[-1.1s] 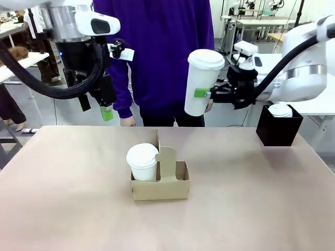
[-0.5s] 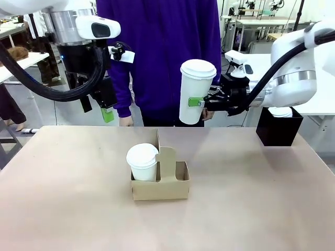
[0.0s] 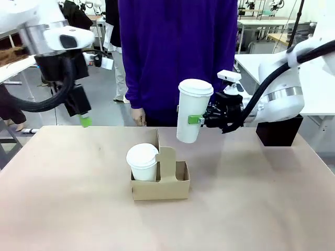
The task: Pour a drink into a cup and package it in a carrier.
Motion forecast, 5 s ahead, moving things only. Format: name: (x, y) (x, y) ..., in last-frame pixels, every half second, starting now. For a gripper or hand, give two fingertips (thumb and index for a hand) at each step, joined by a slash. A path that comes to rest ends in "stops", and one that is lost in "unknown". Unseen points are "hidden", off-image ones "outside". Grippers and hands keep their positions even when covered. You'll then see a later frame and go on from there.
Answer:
white lidded paper cup: (193, 110) (183, 120) (180, 132) (178, 141) (178, 150) (180, 157) (180, 162) (181, 164) (183, 166) stops
white lidded paper cup: (144, 167) (144, 167) (144, 167) (144, 168) (143, 168) (145, 168) (146, 168) (148, 166) (150, 164) (153, 159) (153, 159)
brown cardboard cup carrier: (160, 174) (160, 174) (160, 174) (160, 175) (160, 176) (161, 175) (162, 175) (164, 175) (166, 174) (168, 172) (168, 172)
hand on the left: (144, 124)/(141, 127) (145, 124)/(142, 126) (145, 125)/(142, 126) (146, 125)/(142, 127) (146, 125)/(142, 127) (146, 125)/(143, 127) (147, 125)/(143, 127) (148, 125)/(145, 127) (150, 125)/(146, 126) (154, 125)/(150, 127) (157, 125)/(154, 127)
hand on the right: outside outside outside outside (213, 121)/(215, 125) (212, 121)/(214, 125) (212, 123)/(214, 127) (214, 124)/(216, 127) (216, 124)/(218, 127) (220, 123)/(220, 127) (222, 123)/(221, 127)
robot's left gripper: (88, 125)/(77, 114) (69, 125)/(62, 113) (57, 134)/(55, 121) (48, 137)/(50, 123) stops
robot's right gripper: (178, 110)/(189, 119) (168, 121)/(180, 129) (165, 133)/(178, 142) (161, 141)/(173, 150) (163, 151)/(176, 160) (166, 157)/(179, 167) (167, 163)/(178, 173) (167, 163)/(180, 176) (172, 162)/(185, 176) (187, 158)/(197, 173) (203, 157)/(211, 172)

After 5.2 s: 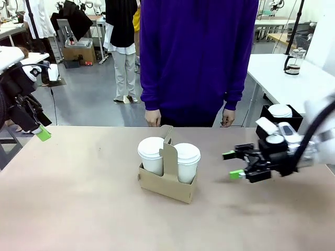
white lidded paper cup: (185, 167) (185, 167) (185, 167) (186, 165) (187, 162) (201, 133) (241, 83) (272, 69) (282, 66) (292, 63) (298, 61)
white lidded paper cup: (153, 159) (153, 159) (153, 159) (154, 157) (154, 155) (174, 129) (234, 84) (283, 72) (289, 69) (295, 65) (298, 63)
brown cardboard cup carrier: (168, 172) (168, 172) (168, 172) (168, 170) (168, 169) (185, 140) (236, 90) (277, 75) (287, 71) (298, 68) (304, 66)
hand on the left: (159, 125)/(155, 128) (154, 127)/(151, 129) (150, 128)/(147, 130) (159, 129)/(155, 132) (168, 130)/(163, 133) (193, 107)/(189, 110) (247, 64)/(243, 67) (284, 54)/(280, 59) (285, 60)/(281, 65) (287, 65)/(283, 71) (287, 68)/(283, 75)
hand on the right: (224, 123)/(221, 127) (219, 123)/(217, 126) (215, 123)/(213, 126) (209, 114)/(207, 117) (204, 104)/(202, 108) (200, 99)/(199, 102) outside outside outside outside outside
robot's right gripper: (219, 158)/(226, 174) (255, 141)/(258, 152) (258, 143)/(260, 153) stops

